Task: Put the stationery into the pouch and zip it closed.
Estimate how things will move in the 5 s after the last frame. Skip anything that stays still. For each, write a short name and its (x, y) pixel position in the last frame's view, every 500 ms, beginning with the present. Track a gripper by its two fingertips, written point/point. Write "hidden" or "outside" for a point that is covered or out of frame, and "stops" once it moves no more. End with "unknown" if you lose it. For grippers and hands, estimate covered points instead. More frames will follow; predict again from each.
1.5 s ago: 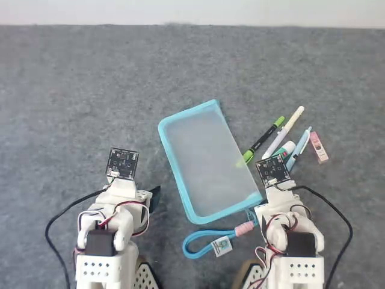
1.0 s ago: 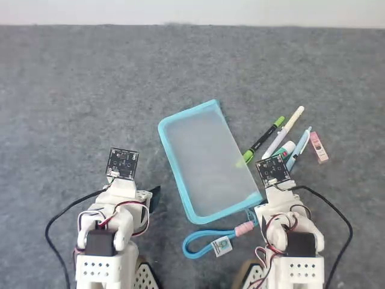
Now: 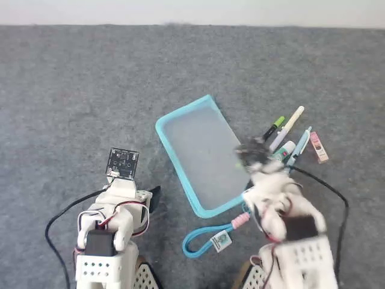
blue-trimmed mesh zipper pouch: (209, 157) (208, 155) (206, 154) (208, 159) (208, 160) (207, 146) (201, 127) (195, 121) stops
green and white glue stick: (278, 157) (278, 157) (278, 157) (278, 157) (278, 157) (281, 150) (286, 140) (286, 140) (286, 140) hidden hidden
right gripper: (262, 179)/(249, 184) (257, 179)/(242, 185) (253, 178)/(236, 185) (261, 183)/(243, 190) (247, 190)/(231, 199) (249, 180)/(238, 185) (252, 150)/(241, 154) (244, 149)/(232, 154) (253, 156)/(239, 161) (261, 150)/(250, 153) (264, 144)/(258, 146)

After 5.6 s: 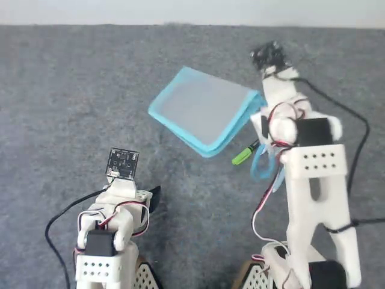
blue-trimmed mesh zipper pouch: (206, 111) (218, 99) (211, 109) (204, 119) (197, 129) (170, 120) (154, 123) (146, 122) (159, 119) (166, 129) (161, 143)
left gripper: (129, 181)/(160, 186) (129, 181)/(160, 186) (123, 161)/(158, 166) (118, 142)/(155, 145) (112, 122)/(153, 125) (162, 138)/(195, 150) (170, 150)/(201, 163) (145, 141)/(182, 151) (115, 134)/(155, 139) (103, 135)/(145, 138) (109, 136)/(153, 142)
right gripper: (268, 105)/(263, 108) (261, 71)/(255, 74) (253, 94)/(247, 97) (245, 117)/(239, 120) (237, 140)/(232, 143) (232, 127)/(226, 131) (212, 139)/(207, 143) (205, 152)/(199, 156) (223, 147)/(218, 151) (224, 147)/(219, 151) (209, 153)/(204, 158)

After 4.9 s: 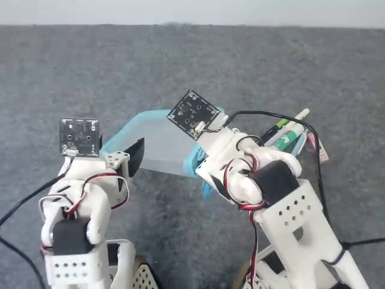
blue-trimmed mesh zipper pouch: (161, 143) (160, 142) (158, 137) (152, 129) (148, 125) (169, 125) (206, 127) (223, 130) (216, 134) (218, 135) (219, 134)
left gripper: (100, 135)/(144, 138) (142, 140)/(188, 158) (148, 142)/(193, 162) (145, 139)/(190, 158) (130, 133)/(177, 147) (125, 134)/(172, 146) (121, 134)/(168, 145) (118, 135)/(165, 145) (116, 139)/(165, 149) (118, 143)/(169, 153) (130, 142)/(179, 155)
right gripper: (211, 154)/(205, 159) (205, 149)/(199, 154) (203, 142)/(197, 147) (197, 133)/(191, 137) (197, 132)/(192, 136) (201, 135)/(196, 139) (207, 139)/(202, 143) (211, 143)/(206, 148) (211, 146)/(205, 151) (207, 148)/(202, 153) (200, 154)/(194, 159)

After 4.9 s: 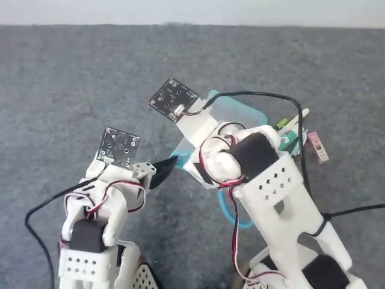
blue-trimmed mesh zipper pouch: (219, 134) (219, 134) (220, 136) (221, 138) (222, 140) (208, 131) (181, 124) (170, 122) (168, 121) stops
left gripper: (130, 143)/(179, 156) (132, 137)/(180, 151) (139, 138)/(181, 152) (145, 139)/(181, 153) (152, 144)/(180, 159) (156, 143)/(169, 148) (135, 134)/(143, 139) (127, 131)/(135, 138) (125, 131)/(134, 138) stops
right gripper: (200, 154)/(194, 159) (199, 154)/(194, 158) (197, 157)/(192, 162) (195, 160)/(190, 165) (192, 164)/(187, 169) (197, 160)/(192, 165) (201, 162)/(196, 167) (207, 158)/(201, 163) (217, 155)/(209, 161) (227, 153)/(217, 161) (238, 152)/(225, 160)

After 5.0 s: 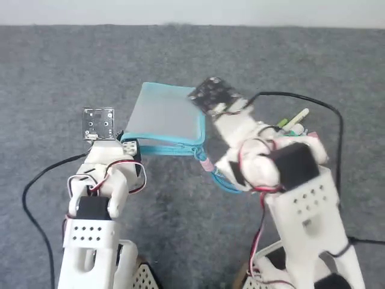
blue-trimmed mesh zipper pouch: (167, 120) (167, 119) (167, 119) (167, 119) (167, 119) (167, 119) (167, 119) (167, 118) (171, 114) (185, 115) (191, 114)
small pink lead case: (318, 148) hidden hidden hidden hidden hidden (319, 148) (322, 138) (270, 127) (214, 155) (200, 152)
left gripper: (122, 131)/(131, 138) (123, 132)/(131, 139) (123, 132)/(131, 139) (123, 133)/(132, 140) (123, 134)/(132, 140) (123, 134)/(132, 140) (123, 134)/(132, 140) (124, 134)/(132, 140) (131, 131)/(139, 137) (145, 132)/(152, 139) (154, 134)/(160, 140)
right gripper: (238, 152)/(225, 160) (286, 141)/(272, 144) (309, 137)/(295, 139) (322, 143)/(308, 146) (325, 145)/(310, 148) (326, 147)/(313, 151) (323, 151)/(315, 154) (327, 139)/(319, 142) (276, 127)/(266, 131) (219, 153)/(212, 159) (204, 149)/(198, 155)

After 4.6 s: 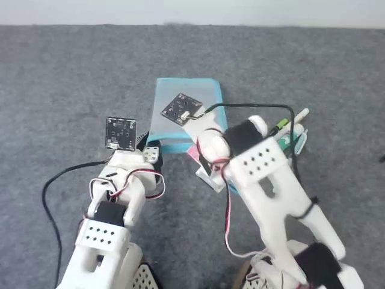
blue-trimmed mesh zipper pouch: (188, 116) (192, 114) (196, 112) (198, 113) (198, 114) (191, 116) (184, 119) stops
small pink lead case: (203, 161) (199, 150) (195, 138) hidden hidden hidden (170, 94) stops
left gripper: (148, 132)/(155, 139) (155, 134)/(162, 140) (162, 137)/(169, 141) (165, 138)/(171, 142) (166, 139)/(172, 144) (158, 137)/(164, 142) (141, 135)/(148, 142) (138, 135)/(144, 142) stops
right gripper: (208, 158)/(201, 164) (204, 147)/(197, 153) (200, 135)/(193, 142) (196, 130)/(188, 137) (193, 125)/(183, 134) (214, 127)/(201, 135) (277, 128)/(262, 130) (290, 140)/(274, 141) (291, 155)/(274, 156) (294, 158)/(283, 158) (290, 157)/(283, 156)

